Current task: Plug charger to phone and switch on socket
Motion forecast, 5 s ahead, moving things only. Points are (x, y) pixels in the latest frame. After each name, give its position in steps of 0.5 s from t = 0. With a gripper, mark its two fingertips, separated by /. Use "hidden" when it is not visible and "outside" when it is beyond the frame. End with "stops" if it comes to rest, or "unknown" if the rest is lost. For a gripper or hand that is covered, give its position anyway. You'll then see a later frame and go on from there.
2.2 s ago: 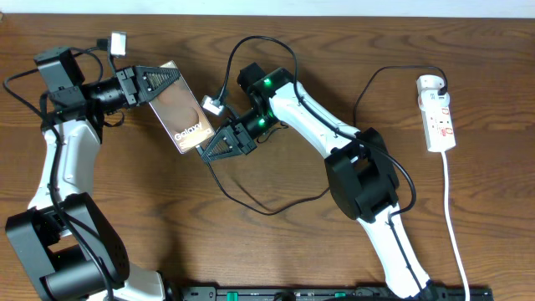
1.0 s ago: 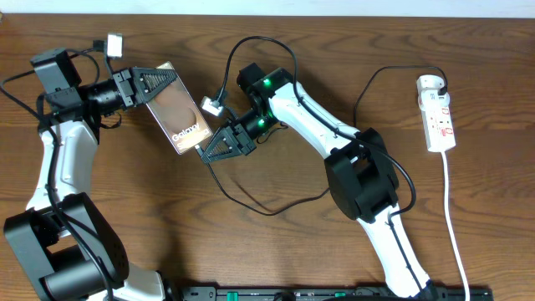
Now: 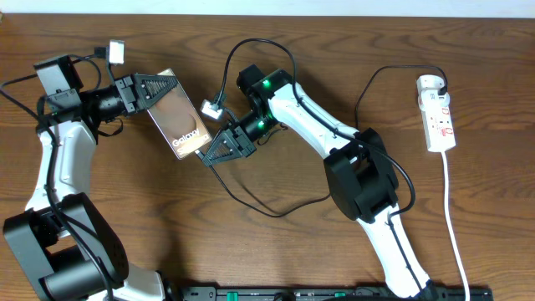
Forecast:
Galaxy smartphone: (177, 114) (175, 112) (171, 104) (177, 94) (156, 99) (152, 101) (152, 103) (153, 104) (154, 104) (158, 104) (171, 103)
black charger cable: (330, 193) (330, 193) (329, 190) (329, 186) (359, 197) (371, 200) (376, 201) (372, 201) (363, 202) (353, 201) (342, 192)
robot's left gripper: (175, 81)/(176, 81) (173, 79)/(173, 79) (167, 71)/(168, 71) (171, 62)/(172, 62) (141, 66)/(141, 65) (143, 68)/(143, 68) (143, 69)/(143, 69) (144, 70)/(144, 70) (144, 71)/(144, 70) (151, 70)/(151, 70) (167, 69)/(167, 69)
robot's right gripper: (205, 161)/(205, 161) (202, 157)/(202, 157) (197, 151)/(197, 151) (200, 144)/(200, 144) (243, 147)/(243, 147) (295, 157)/(295, 157) (290, 166)/(290, 166) (289, 174)/(289, 174) (289, 175)/(289, 175) (226, 169)/(226, 169) (218, 156)/(218, 156)

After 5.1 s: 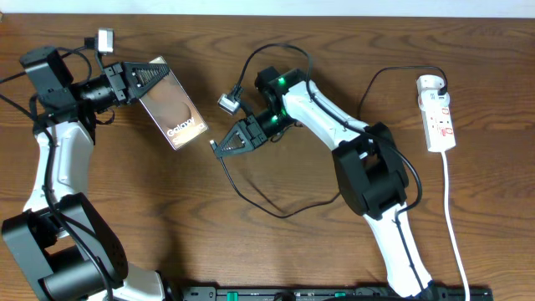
Galaxy smartphone: (171, 103) (176, 104) (179, 105) (180, 107) (181, 108) (183, 109) (184, 109) (183, 105) (182, 101) (181, 98) (189, 105)
robot's left gripper: (167, 69)/(167, 69) (175, 71)/(175, 70) (175, 71)/(175, 71) (176, 74)/(176, 73) (178, 75)/(178, 74) (181, 75)/(181, 74) (182, 76)/(182, 75) (185, 74)/(185, 74) (181, 68)/(181, 68) stops
robot's right gripper: (216, 154)/(216, 154) (209, 158)/(209, 158) (208, 157)/(208, 157) (208, 157)/(208, 157) (208, 158)/(208, 158) (209, 158)/(209, 158) (210, 158)/(210, 158) (212, 152)/(212, 152) (208, 144)/(208, 144) (207, 141)/(207, 141) (208, 137)/(208, 137)

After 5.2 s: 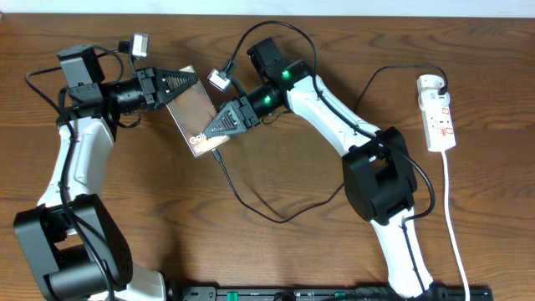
Galaxy smartphone: (196, 111) (180, 110) (168, 139) (172, 177) (181, 197) (185, 209) (187, 210) (194, 206) (197, 210) stops
black charger cable: (344, 183) (342, 180) (342, 179) (345, 189) (348, 198) (350, 201) (352, 204) (357, 210) (361, 211) (364, 207) (364, 207)
robot's left gripper: (195, 78)/(195, 78) (186, 77)/(186, 77) (152, 103)/(152, 102) (164, 153)/(165, 152) (173, 174)/(174, 173) (177, 186)/(178, 185) (175, 188)/(178, 185) (174, 192)/(181, 182) (172, 208)/(184, 188) (164, 216)/(178, 194) (135, 185)/(159, 165)
robot's right gripper: (206, 134)/(205, 132) (207, 134)/(205, 132) (214, 144)/(235, 139) (227, 141)/(254, 136) (228, 141)/(255, 136) (229, 142)/(255, 137) (229, 142)/(255, 137) (229, 142)/(255, 137) (230, 142)/(255, 138) (231, 143)/(257, 139) (269, 138)/(297, 138)

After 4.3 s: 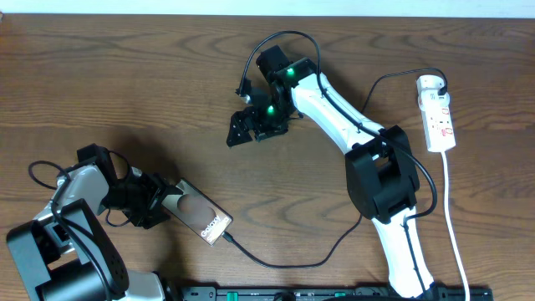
robot's left gripper: (167, 214)/(180, 193) (137, 190)/(156, 171) (155, 179)/(182, 164) (160, 157)/(193, 147) (159, 143)/(195, 131) stops
robot's right gripper: (230, 143)/(256, 138) (253, 141)/(281, 138) (301, 126)/(333, 126) (332, 104)/(374, 104) (417, 87)/(462, 103) (467, 85)/(508, 99) (452, 95)/(487, 106) (434, 107)/(466, 115) (430, 97)/(462, 104) (417, 104)/(447, 112) (415, 102)/(445, 109)

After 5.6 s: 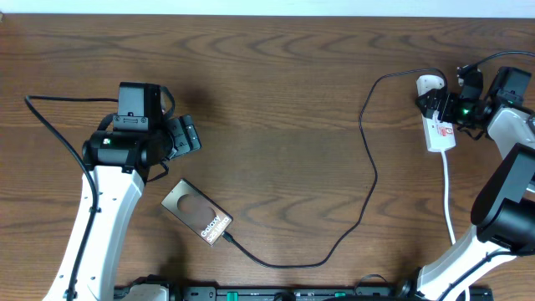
robot's right gripper: (418, 99)/(448, 107) (414, 97)/(445, 104) (412, 97)/(442, 105) (412, 97)/(443, 106) (413, 97)/(444, 106) (417, 89)/(449, 98) (416, 95)/(449, 104) (412, 99)/(443, 108) (412, 100)/(443, 111) (445, 73)/(478, 94) (445, 73)/(478, 95)

